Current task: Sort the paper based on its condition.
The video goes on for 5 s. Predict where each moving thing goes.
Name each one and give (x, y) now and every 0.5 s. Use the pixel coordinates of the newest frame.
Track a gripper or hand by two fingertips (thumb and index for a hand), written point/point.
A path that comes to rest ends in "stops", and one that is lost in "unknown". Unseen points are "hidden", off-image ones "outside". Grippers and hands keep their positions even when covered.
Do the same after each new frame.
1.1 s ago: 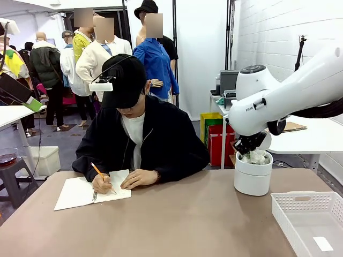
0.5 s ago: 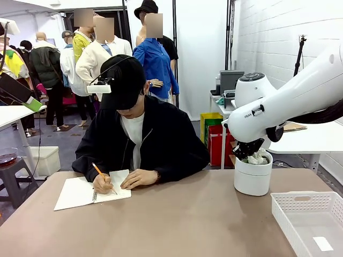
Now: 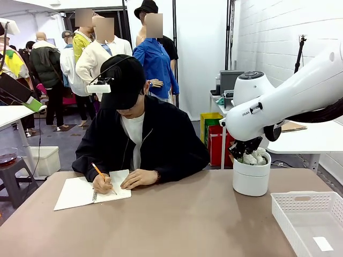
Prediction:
orange pencil: (105, 179) (103, 179) (103, 179) (102, 179) (102, 179) (101, 179) (100, 179) (100, 178) (98, 179) (92, 184) (86, 190)
hand on the left: (113, 186)/(110, 183) (111, 186)/(109, 184) (111, 186)/(108, 184) (110, 187)/(107, 185) (109, 187)/(106, 185) (108, 187)/(104, 185) (107, 187)/(104, 185) (106, 187)/(103, 185) (104, 187)/(101, 186) (95, 189)/(93, 190) (86, 191)/(85, 195)
robot's right gripper: (247, 160)/(239, 163) (252, 152)/(234, 159) (247, 144)/(226, 151) (231, 132)/(210, 137) (224, 132)/(203, 136) (226, 132)/(205, 136) (226, 131)/(205, 135) (209, 114)/(185, 114) (196, 98)/(172, 95) (188, 93)/(165, 92) (187, 94)/(164, 93)

